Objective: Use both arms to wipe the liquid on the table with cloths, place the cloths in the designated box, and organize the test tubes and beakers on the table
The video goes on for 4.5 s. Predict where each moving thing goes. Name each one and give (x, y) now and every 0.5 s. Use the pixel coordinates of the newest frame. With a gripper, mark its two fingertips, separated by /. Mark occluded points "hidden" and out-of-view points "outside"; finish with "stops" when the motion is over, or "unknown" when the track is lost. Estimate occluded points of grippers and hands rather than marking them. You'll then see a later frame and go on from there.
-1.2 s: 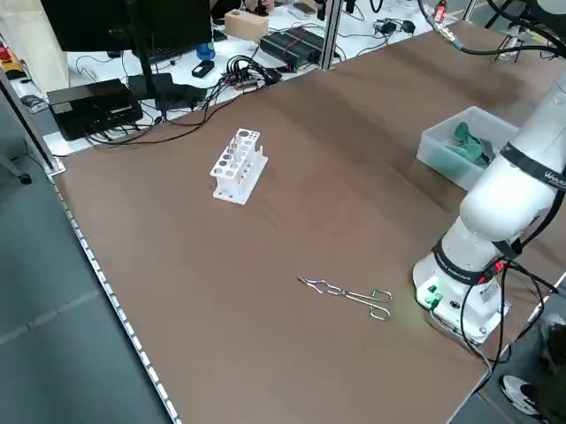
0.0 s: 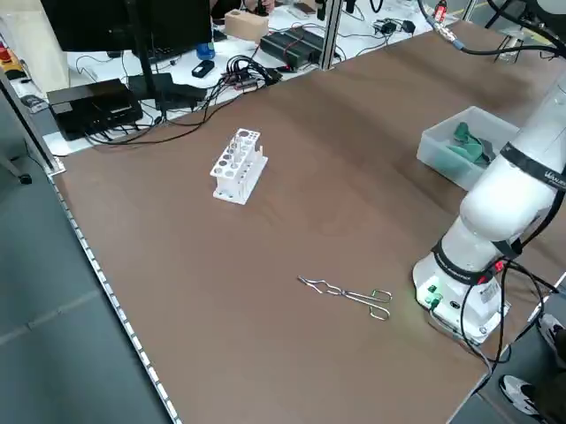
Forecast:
robot's right gripper: (518, 21)/(532, 27) (521, 14)/(537, 17) (516, 8)/(533, 11) outside outside outside outside outside outside outside

